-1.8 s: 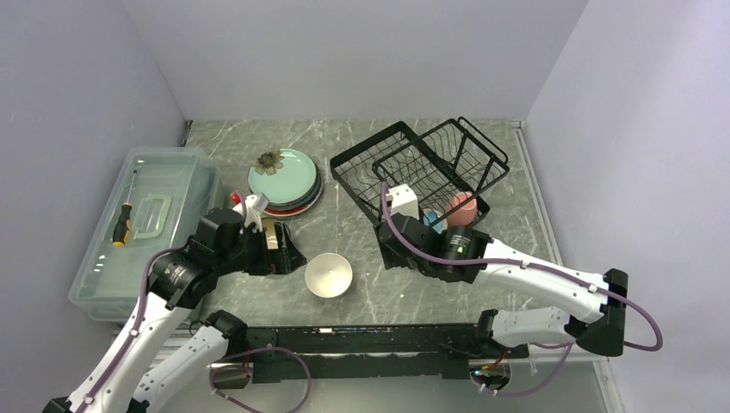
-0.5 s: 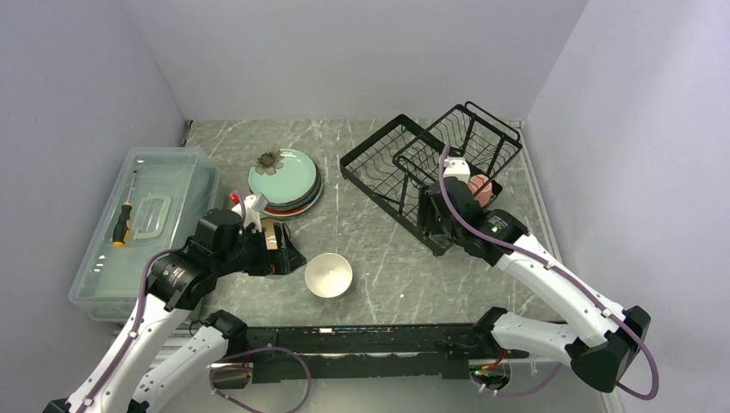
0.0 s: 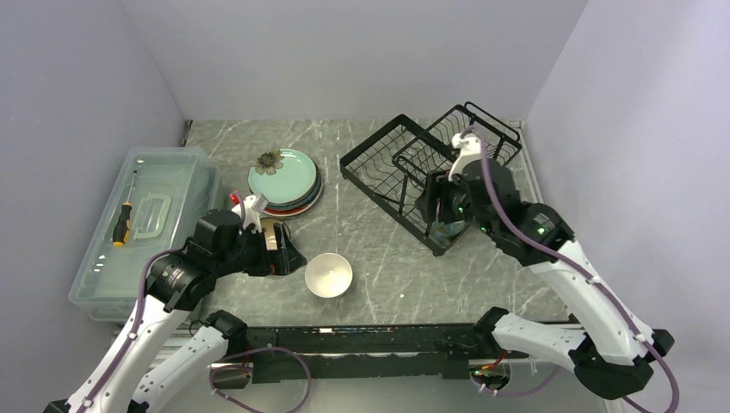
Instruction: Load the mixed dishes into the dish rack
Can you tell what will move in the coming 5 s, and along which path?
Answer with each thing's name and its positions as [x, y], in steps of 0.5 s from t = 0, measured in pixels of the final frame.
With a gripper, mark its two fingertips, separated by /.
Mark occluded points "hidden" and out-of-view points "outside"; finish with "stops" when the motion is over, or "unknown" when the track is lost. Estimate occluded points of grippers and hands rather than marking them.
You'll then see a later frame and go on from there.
white bowl: [328, 275] [328, 275] [328, 275] [328, 275] [328, 275] [328, 275] [328, 275] [328, 275] [327, 277] [318, 278] [299, 276]
robot's left gripper: [277, 260]/[306, 260] [277, 260]/[305, 260] [278, 260]/[306, 261] [278, 260]/[306, 261] [278, 260]/[306, 261] [280, 263]/[309, 260] [289, 274]/[316, 266] [301, 282]/[320, 274] [309, 287]/[314, 286] [300, 285]/[300, 285] [276, 290]/[276, 290]
robot's right gripper: [417, 202]/[439, 198] [420, 172]/[443, 166] [421, 184]/[443, 178] [430, 188]/[437, 186] [420, 192]/[420, 192] [410, 186]/[433, 181] [425, 175]/[450, 169] [424, 189]/[449, 181] [427, 194]/[452, 186] [427, 196]/[451, 188] [421, 195]/[443, 186]

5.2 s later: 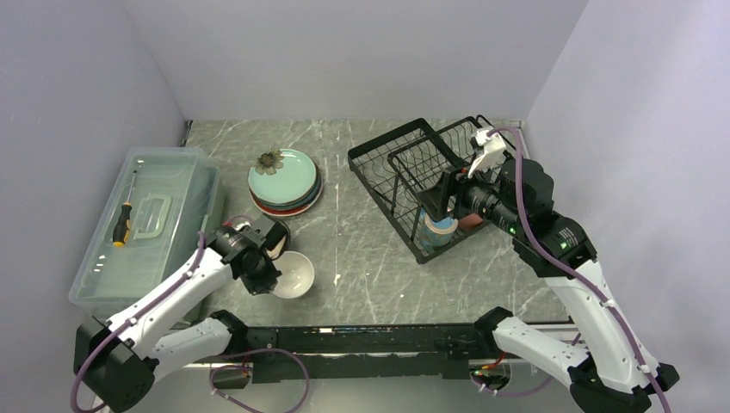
robot's left gripper: [270, 289]/[270, 289] [263, 296]/[263, 296] [263, 304]/[269, 299] [257, 303]/[273, 289] [256, 257]/[284, 239] [253, 190]/[285, 175] [235, 152]/[267, 136] [236, 145]/[264, 130] [242, 152]/[268, 137] [250, 167]/[274, 153] [257, 170]/[280, 155]
robot's right gripper: [418, 194]/[441, 185] [414, 195]/[435, 186] [412, 194]/[434, 185] [411, 194]/[432, 185] [410, 193]/[431, 184] [411, 196]/[432, 186] [412, 202]/[437, 190] [419, 216]/[446, 202] [422, 223]/[449, 208] [425, 228]/[452, 213] [423, 231]/[449, 216]

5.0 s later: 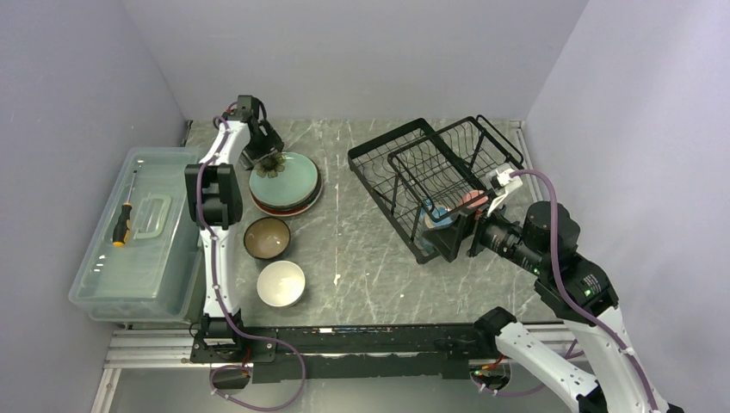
black wire dish rack: [435, 185] [435, 185] [435, 185] [437, 184] [441, 183] [446, 183] stops
mint green flower plate: [283, 179] [292, 186] [302, 193] [310, 207] [316, 225] [320, 240] stops
white plate with teal lettered rim: [285, 183] [294, 189] [304, 196] [312, 209] [317, 226] [321, 241] stops
red-rimmed plate: [286, 186] [295, 191] [305, 197] [312, 210] [317, 227] [321, 241] stops
robot's left gripper: [257, 170]/[280, 155] [260, 171]/[284, 157] [283, 173]/[308, 161] [313, 183]/[339, 174] [341, 202]/[368, 198] [369, 228]/[398, 228] [367, 243]/[397, 246] [347, 210]/[380, 214] [283, 184]/[314, 175] [283, 208]/[312, 199] [293, 216]/[321, 205]
robot's right gripper: [423, 231]/[449, 216] [419, 232]/[444, 218] [417, 232]/[442, 218] [415, 233]/[440, 221] [413, 235]/[440, 224] [412, 241]/[438, 232] [412, 242]/[438, 234] [410, 241]/[436, 233] [409, 238]/[435, 231] [407, 245]/[431, 238] [400, 248]/[422, 240]

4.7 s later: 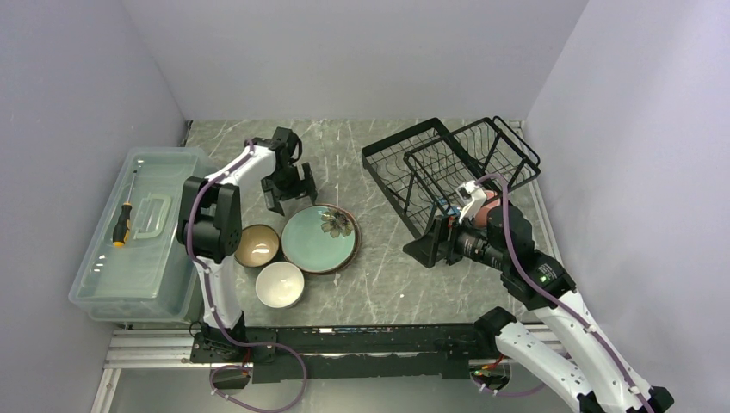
mint green flower plate: [318, 240] [326, 245] [334, 250] [341, 255] [346, 261] [351, 266] stops
white plate with teal lettered rim: [321, 240] [328, 245] [336, 250] [343, 255] [348, 261] [353, 266] stops
red-rimmed plate: [321, 240] [329, 245] [337, 250] [344, 255] [348, 260] [353, 265] stops
robot's left gripper: [285, 214]/[314, 205] [295, 217]/[322, 206] [298, 218]/[324, 206] [329, 230]/[356, 221] [339, 236]/[367, 230] [322, 223]/[353, 220] [313, 248]/[334, 246] [311, 255]/[325, 254] [312, 264]/[320, 263] [316, 264]/[319, 264] [319, 265]/[319, 265]
robot's right gripper: [404, 247]/[427, 239] [398, 250]/[420, 241] [380, 263]/[403, 253] [373, 266]/[399, 259] [380, 271]/[407, 269] [383, 270]/[402, 269] [386, 271]/[398, 271] stops

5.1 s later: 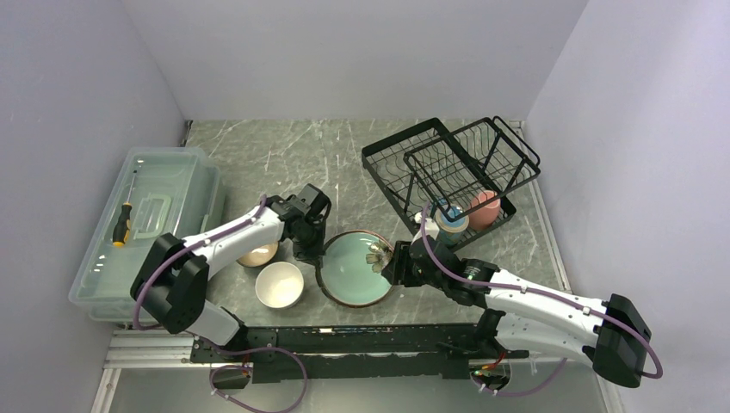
mint green flower plate: [357, 268] [362, 269] [364, 269] [364, 269] [367, 268] [370, 266] [373, 265] [370, 263] [372, 268] stops
robot's left gripper: [321, 265]/[321, 265] [327, 266]/[327, 266] [328, 266]/[328, 266] [328, 266]/[328, 266] [332, 267]/[332, 267] [334, 267]/[334, 267] [336, 267]/[336, 267] [333, 270]/[336, 270] [332, 268]/[344, 268] stops
robot's right gripper: [383, 272]/[396, 271] [386, 272]/[400, 271] [389, 271]/[405, 271] [392, 270]/[408, 270] [393, 272]/[408, 272] [396, 269]/[409, 269] [401, 269]/[409, 269] [403, 261]/[403, 261] [404, 264]/[404, 264] stops

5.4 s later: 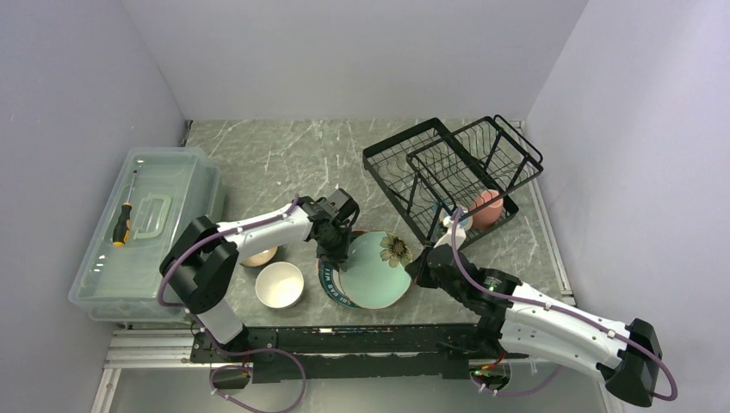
mint green flower plate: [375, 269] [380, 270] [381, 270] [382, 270] [380, 269] [382, 269] [389, 268] [387, 249] [395, 209] [403, 170] [423, 148]
robot's left gripper: [340, 269]/[345, 269] [345, 268]/[345, 268] [347, 268]/[347, 268] [347, 268]/[347, 268] [345, 269]/[345, 269] [334, 268]/[348, 270] [320, 254]/[343, 257] [307, 245]/[336, 248] [297, 250]/[328, 255] stops
robot's right gripper: [409, 266]/[409, 266] [410, 268]/[415, 269] [407, 270]/[418, 272] [406, 269]/[412, 271] [406, 264]/[407, 264] [409, 263]/[410, 264] [414, 257]/[415, 257] [413, 237]/[414, 237] [418, 198]/[419, 197] [431, 158]/[432, 158] [451, 136]/[452, 135]

